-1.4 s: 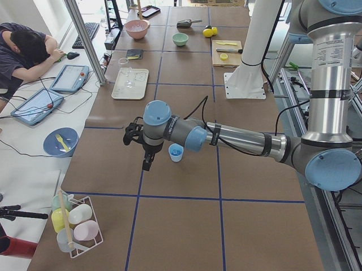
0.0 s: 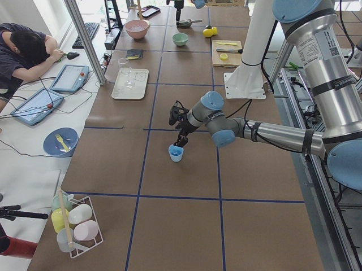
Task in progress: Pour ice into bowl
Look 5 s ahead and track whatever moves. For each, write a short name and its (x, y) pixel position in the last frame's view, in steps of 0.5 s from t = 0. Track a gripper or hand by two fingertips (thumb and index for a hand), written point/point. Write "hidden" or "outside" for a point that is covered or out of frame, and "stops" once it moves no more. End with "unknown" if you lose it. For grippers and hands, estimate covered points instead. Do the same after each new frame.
green bowl: (180, 40) (180, 40) (181, 40) (183, 40) (179, 35) (176, 34) (172, 44) (175, 52) (178, 59) (179, 68) (178, 77)
robot's left gripper: (175, 145)/(177, 130) (175, 143)/(177, 128) (175, 143)/(178, 128) (177, 144)/(179, 129) (179, 144)/(181, 129) (185, 147)/(186, 133) (186, 155)/(187, 141) (187, 160)/(187, 145) (182, 160)/(182, 146) (178, 158)/(178, 144) (176, 159)/(177, 146)
robot's right gripper: (178, 26)/(179, 22) (180, 36)/(180, 32) (182, 39)/(183, 35) (184, 38)/(184, 38) (183, 32)/(183, 32) (177, 32)/(178, 32) (176, 43)/(176, 43) (179, 52)/(179, 52) (183, 59)/(184, 58) (184, 66)/(184, 66) (184, 79)/(184, 79)

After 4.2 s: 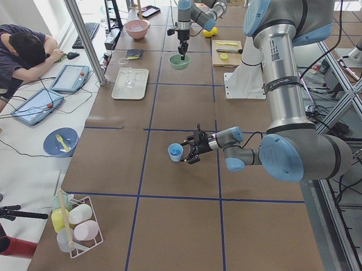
light blue cup: (176, 152) (176, 152) (176, 152) (175, 152) (175, 152) (175, 152) (174, 152) (174, 152) (172, 142) (170, 133) (169, 123)
green bowl: (179, 62) (179, 71) (178, 81) (178, 90) (178, 92) (179, 94) (180, 97) stops
clear ice cube: (176, 151) (176, 151) (176, 151) (175, 151) (175, 151) (175, 151) (174, 151) (174, 151) (172, 141) (170, 130) (169, 125)
hand on the right: outside outside outside (36, 57)/(32, 62) (35, 57)/(31, 62) (35, 57)/(32, 62) (38, 58)/(37, 64) (40, 59)/(42, 66) stops
robot's left gripper: (180, 160)/(180, 146) (177, 158)/(177, 145) (176, 159)/(177, 146) (176, 160)/(177, 147) (176, 160)/(176, 148) (174, 161)/(175, 149) (172, 161)/(173, 150) (171, 158)/(172, 149) (168, 148)/(170, 139) (165, 139)/(168, 132) (163, 126)/(167, 120)
robot's right gripper: (184, 60)/(184, 60) (184, 71)/(184, 71) (184, 82)/(184, 82) (183, 87)/(183, 87) (183, 89)/(184, 89) (184, 90)/(185, 90) (185, 92)/(185, 92) (184, 94)/(185, 92) (182, 94)/(187, 88) (181, 83)/(186, 78) (178, 68)/(183, 64)

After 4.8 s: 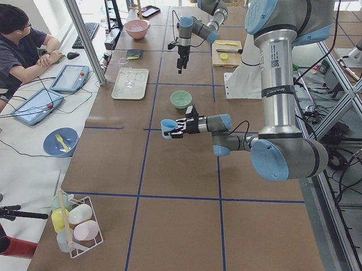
light blue cup: (169, 128) (169, 118) (169, 109) (176, 102) (177, 97) (178, 94) (178, 96) stops
clear ice cube: (169, 125) hidden hidden hidden hidden hidden hidden hidden hidden hidden (178, 85)
robot's left gripper: (164, 133)/(167, 126) (163, 120)/(166, 114) (165, 112)/(169, 108) (173, 104)/(177, 102) (175, 95)/(178, 97) (174, 93)/(177, 99) (173, 94)/(177, 102) stops
robot's right gripper: (181, 74)/(185, 69) (178, 64)/(182, 59) (178, 61)/(181, 56) stops

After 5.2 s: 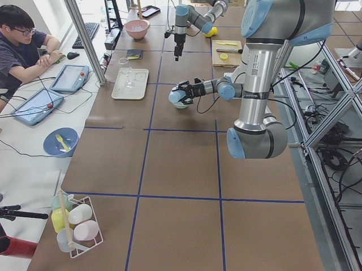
light blue cup: (176, 97) (177, 96) (177, 102) (177, 109) (178, 116) (178, 132) (176, 137) (174, 142) (173, 146) (173, 150) (173, 151)
robot's left gripper: (172, 91)/(175, 101) (173, 95)/(176, 102) (174, 97)/(176, 99) (174, 102)/(175, 101) (174, 121)/(175, 117) (174, 137)/(176, 131) (172, 143)/(174, 135) (170, 149)/(172, 140) (169, 154)/(170, 144) (170, 157)/(171, 145) (171, 157)/(173, 143)
robot's right gripper: (178, 61)/(181, 57) (178, 62)/(181, 57) (178, 62)/(181, 57) (178, 62)/(181, 57) (179, 63)/(182, 58) (181, 65)/(183, 60) (182, 71)/(184, 66) (183, 76)/(186, 71) (183, 79)/(187, 74) (184, 81)/(187, 75) (184, 85)/(187, 79)

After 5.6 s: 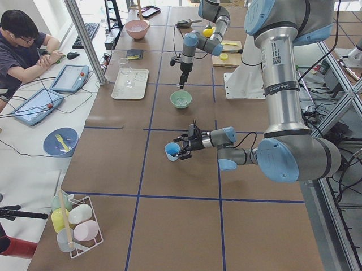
green bowl: (181, 99) (181, 99) (181, 99) (181, 99) (181, 98) (182, 96) (182, 82) (182, 64) (181, 49) (182, 43) (183, 39)
robot's left gripper: (172, 155)/(174, 141) (168, 153)/(170, 140) (166, 151)/(168, 138) (164, 150)/(167, 137) (160, 149)/(163, 136) (151, 152)/(156, 139) (144, 167)/(153, 154) (146, 178)/(157, 165) (149, 178)/(158, 163) (147, 177)/(155, 161) (145, 178)/(153, 162)
robot's right gripper: (182, 89)/(186, 82) (183, 90)/(186, 84) (183, 94)/(186, 87) (183, 97)/(186, 90) (185, 96)/(185, 95) (184, 94)/(184, 94) (184, 80)/(184, 80) (184, 60)/(184, 59) (182, 46)/(182, 46) (182, 37)/(182, 37) (183, 35)/(183, 35)

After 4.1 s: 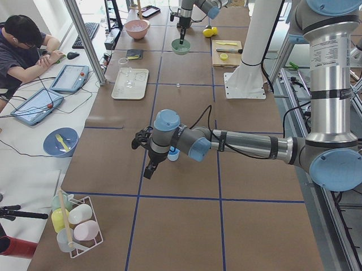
green bowl: (181, 47) (182, 43) (183, 39) (184, 35) stops
hand on the right: (40, 59)/(42, 66) (39, 59)/(40, 65) (39, 59)/(38, 65) (38, 59)/(35, 64) (38, 59)/(37, 64) (39, 58)/(39, 64) stops
robot's left gripper: (149, 177)/(158, 162) (146, 177)/(154, 161) (145, 178)/(153, 162) (145, 179)/(153, 162) (144, 179)/(152, 162) (144, 181)/(152, 163) (148, 188)/(156, 169) (150, 198)/(157, 178) (149, 198)/(157, 178) (149, 198)/(157, 178) (151, 201)/(158, 181)
robot's right gripper: (182, 44)/(182, 44) (183, 37)/(182, 37) (183, 34)/(183, 34) (185, 33)/(185, 32) (183, 30)/(184, 27) (183, 21)/(182, 17) (184, 11)/(183, 7) (185, 6)/(185, 3) (185, 4)/(185, 1) (184, 3)/outside (184, 2)/outside

